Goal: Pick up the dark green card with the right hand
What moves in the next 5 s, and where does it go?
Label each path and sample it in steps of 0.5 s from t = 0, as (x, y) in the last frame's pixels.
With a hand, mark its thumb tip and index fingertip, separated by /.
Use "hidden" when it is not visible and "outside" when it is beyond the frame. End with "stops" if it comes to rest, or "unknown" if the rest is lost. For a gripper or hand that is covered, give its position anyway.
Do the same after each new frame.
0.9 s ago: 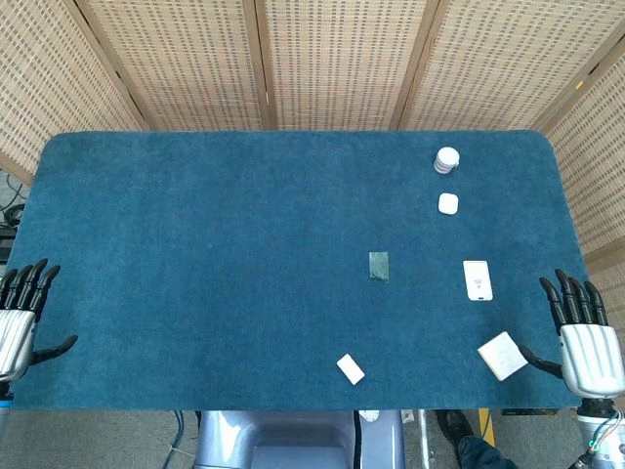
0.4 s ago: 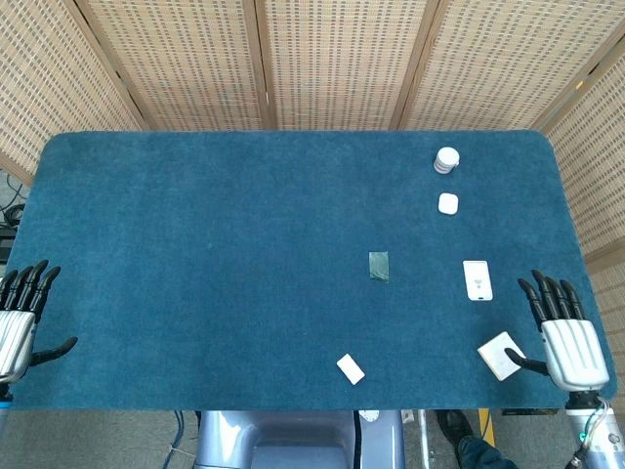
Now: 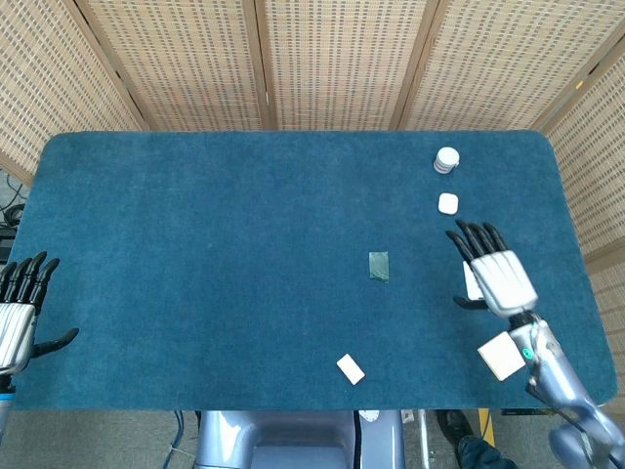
right robot hand: (454, 299)/(447, 232) (387, 278)/(370, 221) (363, 287)/(344, 232) (369, 288)/(352, 235) (374, 287)/(358, 235) (378, 279)/(365, 226) (385, 267)/(372, 210) (379, 283)/(369, 237) (378, 278)/(372, 245) (378, 270)/(375, 252) (378, 267)/(376, 254)

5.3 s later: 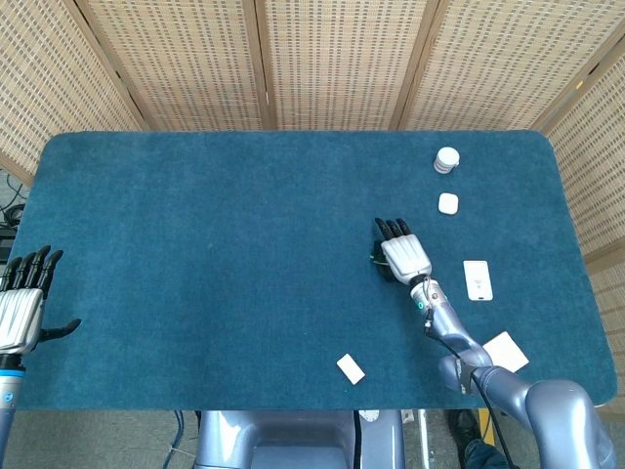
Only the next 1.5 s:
dark green card: (380, 260) (381, 256) (387, 237) (408, 178)
right robot hand: (378, 266)/(376, 255) (381, 261)/(380, 251) (387, 242)/(387, 231) (408, 184)/(410, 172)

